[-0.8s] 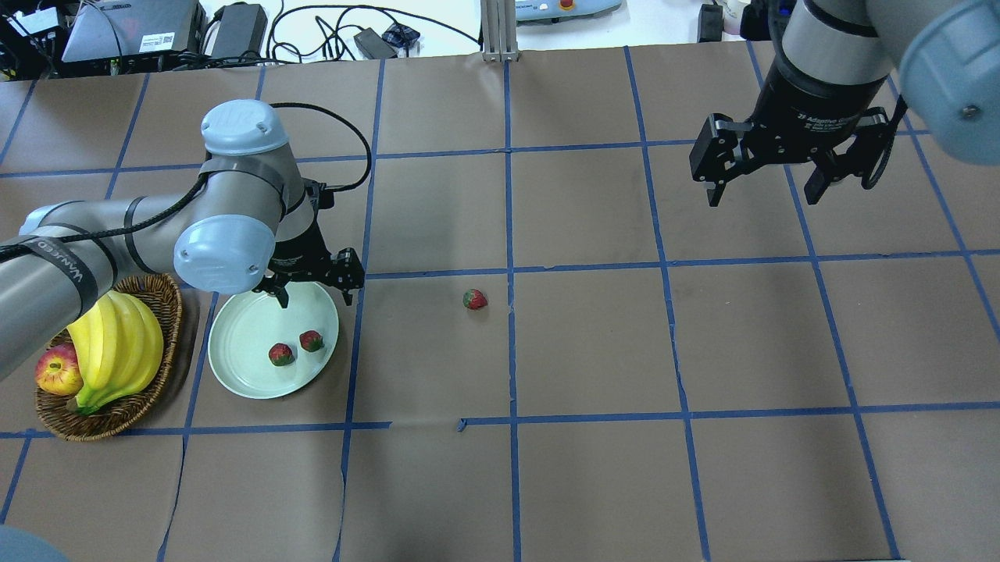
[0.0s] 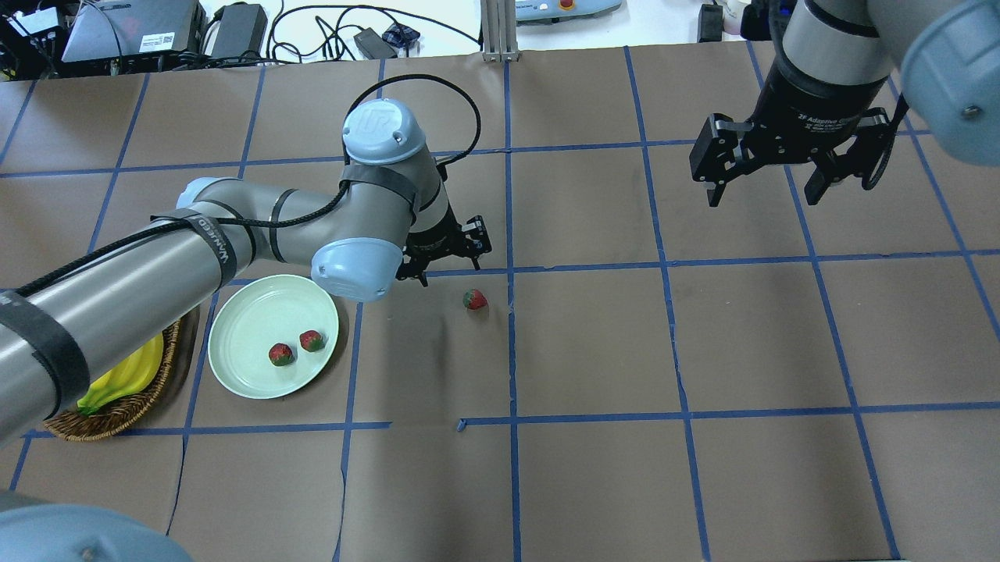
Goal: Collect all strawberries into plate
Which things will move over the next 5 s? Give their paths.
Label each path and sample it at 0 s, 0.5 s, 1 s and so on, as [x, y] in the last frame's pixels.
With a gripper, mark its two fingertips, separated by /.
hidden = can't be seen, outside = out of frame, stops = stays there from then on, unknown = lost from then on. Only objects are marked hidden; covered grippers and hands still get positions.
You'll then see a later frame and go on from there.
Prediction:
red strawberry: [475, 300] [475, 300] [475, 300] [449, 296] [391, 290] [301, 311] [269, 320] [274, 326] [279, 331] stops
robot's left gripper: [426, 281]/[473, 265] [455, 298]/[497, 286] [460, 304]/[489, 296] [455, 299]/[475, 294] [377, 294]/[399, 293] [284, 320]/[306, 321] [260, 324]/[282, 325] [240, 308]/[292, 310] [228, 254]/[292, 257] [232, 207]/[306, 208] [267, 172]/[347, 174]

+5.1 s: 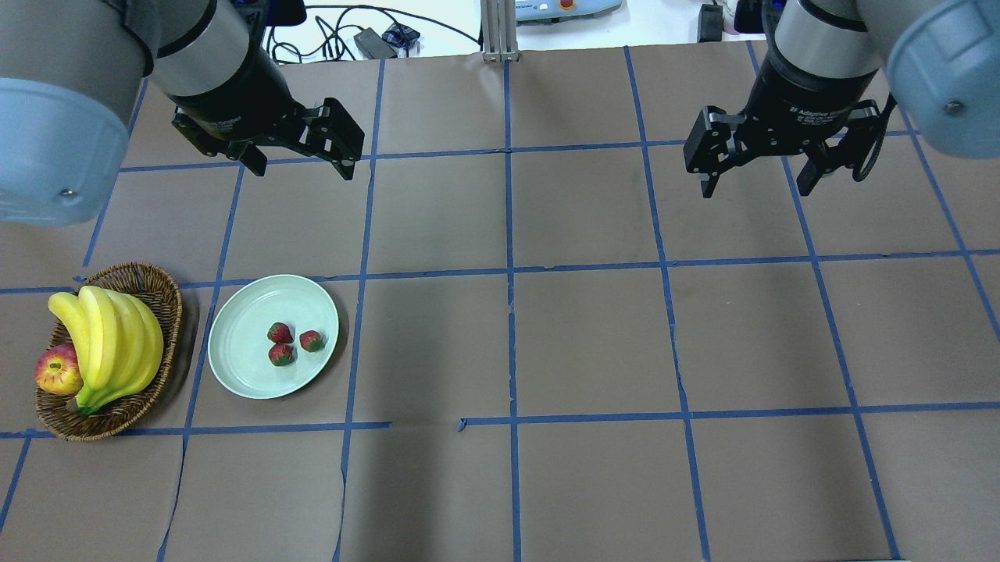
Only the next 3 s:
robot's left gripper: [268, 169]/[348, 171] [261, 156]/[342, 157] [243, 184]/[325, 188] [241, 187]/[324, 191] [244, 187]/[327, 190] [239, 182]/[323, 185] [234, 178]/[318, 182]
robot's right gripper: [708, 190]/[797, 189] [695, 176]/[781, 176] [695, 175]/[781, 175] [695, 176]/[781, 175] [695, 166]/[782, 165] stops

